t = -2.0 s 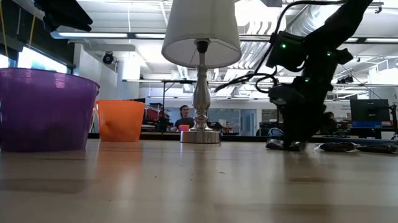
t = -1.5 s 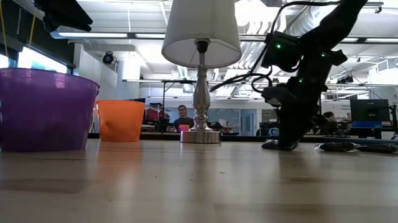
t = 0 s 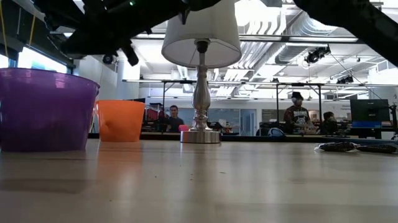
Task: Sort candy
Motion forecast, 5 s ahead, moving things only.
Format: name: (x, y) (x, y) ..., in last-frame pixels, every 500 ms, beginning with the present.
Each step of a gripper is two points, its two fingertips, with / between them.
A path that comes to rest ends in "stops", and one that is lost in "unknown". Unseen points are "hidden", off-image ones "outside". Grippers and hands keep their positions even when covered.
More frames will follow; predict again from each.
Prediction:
dark wrapped candy bar: (337, 147) (337, 147) (337, 147) (337, 147) (337, 147) (337, 147) (315, 135) (202, 25) (120, 27) (86, 36) hidden
robot's left gripper: (91, 31)/(91, 26) (90, 31)/(89, 26) (86, 47)/(86, 43) (89, 45)/(89, 41) (104, 28)/(105, 21) (117, 27)/(118, 21) (118, 30)/(119, 24) stops
robot's right gripper: (68, 48)/(71, 51) (115, 68)/(124, 76) (228, 78)/(231, 78) (310, 105)/(310, 101) (342, 137)/(347, 136) (328, 153)/(333, 153) (312, 140)/(313, 140) (201, 28)/(201, 29) (105, 18)/(105, 18) (82, 34)/(85, 37) (91, 45)/(99, 53)

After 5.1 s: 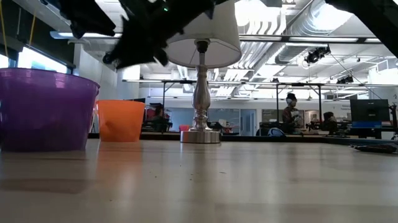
dark wrapped candy bar: (376, 149) (376, 149) (376, 149) (376, 149) (376, 149) (371, 147) (351, 146) (278, 87) (195, 47) (104, 19) (68, 29)
robot's left gripper: (115, 34)/(115, 28) (114, 36)/(113, 31) (114, 36)/(114, 30) (123, 21)/(124, 15) (124, 20)/(125, 14) (124, 20)/(125, 14) (124, 20)/(125, 14) (124, 21)/(124, 14) (128, 27)/(128, 22) stops
robot's right gripper: (109, 61)/(116, 68) (231, 105)/(232, 102) (306, 103)/(306, 98) (362, 138)/(367, 135) (380, 145)/(386, 143) (368, 155)/(375, 155) (350, 153)/(351, 153) (293, 116)/(293, 116) (202, 27)/(202, 27) (105, 13)/(105, 13) (67, 27)/(68, 29)

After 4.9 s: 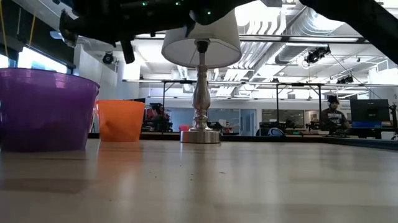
robot's left gripper: (127, 28)/(128, 23) (126, 31)/(126, 26) (123, 34)/(122, 28) (123, 36)/(122, 28) (143, 24)/(143, 15) (153, 10)/(153, 1) (153, 10)/(153, 1) (153, 11)/(153, 1) (153, 11)/(153, 1) (153, 11)/(153, 1) (152, 13)/(151, 5)
robot's right gripper: (69, 27)/(69, 28) (71, 35)/(78, 46) (193, 82)/(197, 87) (289, 66)/(286, 69) (368, 75)/(365, 74) outside outside outside outside outside (233, 94)/(233, 95)

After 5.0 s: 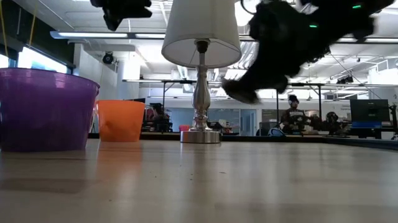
dark wrapped candy bar: (240, 92) (191, 77) (141, 62) (101, 50) hidden hidden hidden hidden hidden hidden hidden
robot's left gripper: (152, 13)/(151, 5) (145, 25)/(144, 18) (136, 35)/(138, 32) (126, 33)/(129, 31) (123, 36)/(126, 35) (123, 36)/(126, 34) (123, 36)/(125, 34) (123, 37)/(125, 33) (123, 37)/(124, 32) (125, 33)/(126, 28) (125, 34)/(127, 27)
robot's right gripper: (233, 94)/(233, 95) (167, 62)/(167, 63) (117, 54)/(117, 55) (87, 40)/(88, 41) (64, 49)/(70, 55) (70, 61)/(82, 74) (114, 58)/(124, 68) (227, 97)/(231, 97) (348, 77)/(340, 76) outside outside

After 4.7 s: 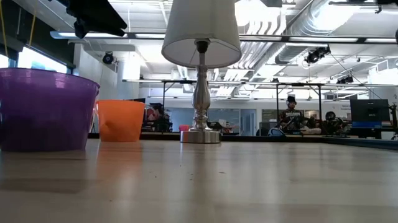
brown wrapped candy bar: hidden hidden hidden hidden hidden hidden hidden hidden hidden (104, 42) (79, 42)
robot's left gripper: (125, 33)/(126, 27) (125, 34)/(127, 27) (125, 33)/(127, 27) (124, 33)/(126, 27) (126, 38)/(128, 32) (130, 40)/(132, 34) (130, 40)/(132, 33) (125, 45)/(126, 40) (116, 47)/(116, 42) (112, 41)/(113, 37) (112, 40)/(112, 36)
robot's right gripper: outside outside outside outside outside outside outside (292, 129)/(292, 129) (189, 106)/(189, 106) (93, 21)/(93, 21) (77, 30)/(77, 31)

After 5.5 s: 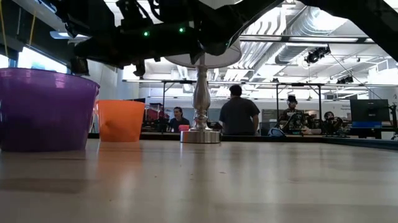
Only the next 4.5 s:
robot's left gripper: (112, 39)/(113, 35) (112, 39)/(112, 35) (111, 40)/(112, 36) (113, 38)/(113, 34) (118, 31)/(119, 26) (134, 25)/(136, 19) (135, 27)/(137, 23) stops
robot's right gripper: (75, 49)/(77, 51) (71, 58)/(83, 65) (129, 95)/(137, 100) (245, 117)/(248, 115) (326, 105)/(327, 99) outside outside outside outside outside

